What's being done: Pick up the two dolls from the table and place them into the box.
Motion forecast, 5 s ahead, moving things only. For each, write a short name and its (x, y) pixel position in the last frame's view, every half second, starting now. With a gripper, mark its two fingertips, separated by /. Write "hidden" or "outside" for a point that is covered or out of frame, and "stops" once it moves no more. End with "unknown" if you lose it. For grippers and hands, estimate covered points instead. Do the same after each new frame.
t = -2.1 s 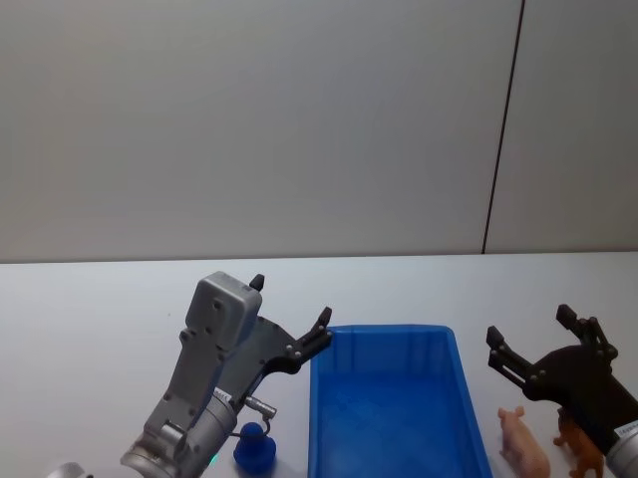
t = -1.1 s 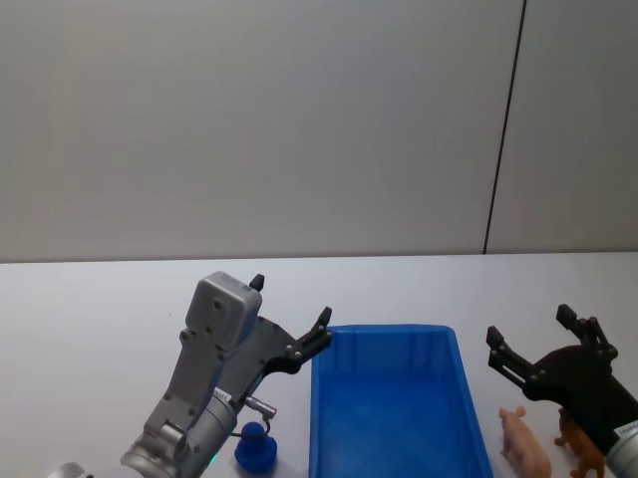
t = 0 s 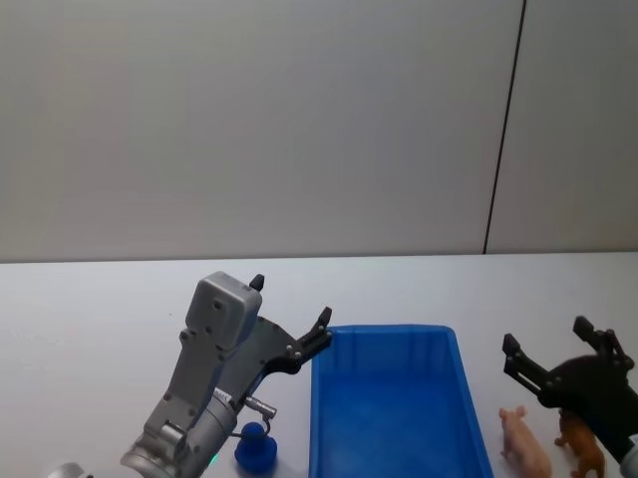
brown toy lion: (580, 436) (580, 436) (580, 436) (580, 436) (580, 436) (578, 433) (554, 385) (478, 349) (405, 391) (359, 418) (355, 422)
robot's right gripper: (507, 341)/(574, 323) (535, 369)/(602, 355) (549, 404)/(615, 391) (548, 432)/(612, 418) (559, 445)/(604, 436) (571, 446)/(591, 442) (546, 399)/(567, 394) (470, 364)/(489, 357) (405, 371)/(432, 358) (390, 371)/(442, 350) (430, 367)/(489, 349)

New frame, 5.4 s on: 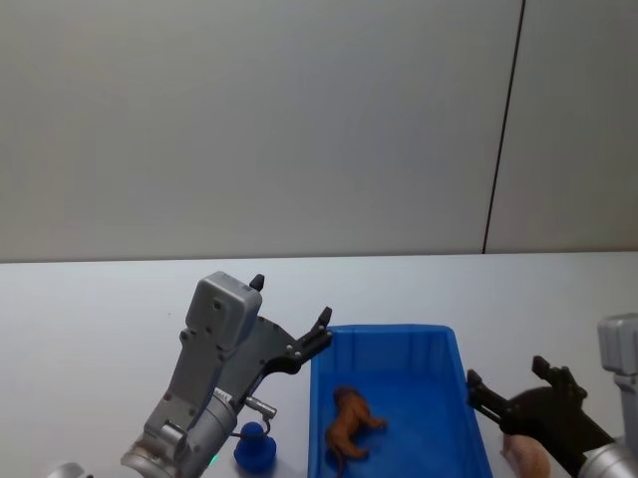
pink toy pig: (524, 445) (524, 445) (524, 445) (522, 427) (520, 408) (517, 389) (461, 400) (408, 411) (411, 418) stops
robot's right gripper: (470, 377)/(531, 362) (490, 402)/(552, 388) (488, 432)/(549, 418) (490, 454)/(532, 443) (505, 450)/(528, 443) (499, 403)/(522, 395) (448, 376)/(470, 367) (410, 372)/(448, 357) (424, 367)/(482, 349) (466, 364)/(528, 351) (481, 363)/(545, 352)

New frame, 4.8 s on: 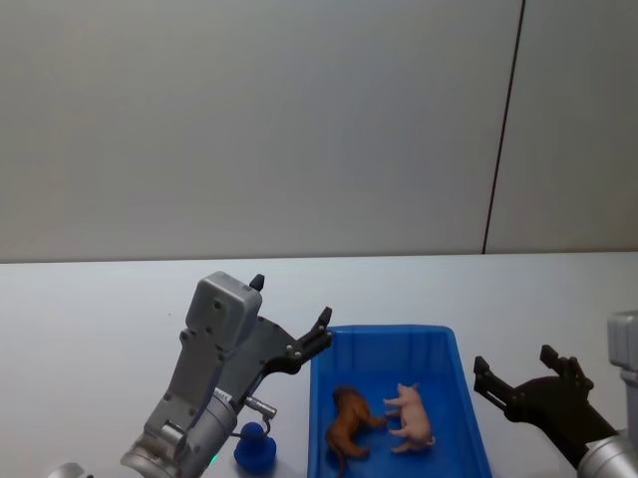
blue pawn-shaped toy: (255, 449) (255, 449) (255, 449) (255, 449) (255, 449) (255, 449) (255, 449) (254, 428) (264, 384) (313, 370) (357, 359)
robot's left gripper: (259, 280)/(323, 312) (254, 287)/(317, 318) (238, 317)/(299, 345) (223, 358)/(284, 384) (219, 389)/(278, 412) (225, 411)/(282, 433) (240, 425)/(272, 437) (245, 413)/(261, 419) (259, 365)/(271, 370) (309, 339)/(316, 344) (364, 340)/(371, 344)

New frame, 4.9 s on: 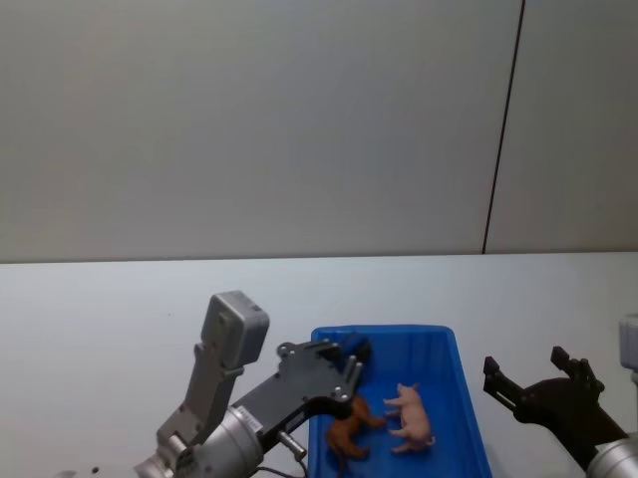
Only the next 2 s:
blue pawn-shaped toy: (352, 358) (379, 360) (380, 374) (380, 388) (381, 399)
robot's left gripper: (357, 339)/(363, 343) (386, 341)/(392, 346) (395, 342)/(402, 347) (389, 329)/(421, 357) (378, 321)/(432, 368)

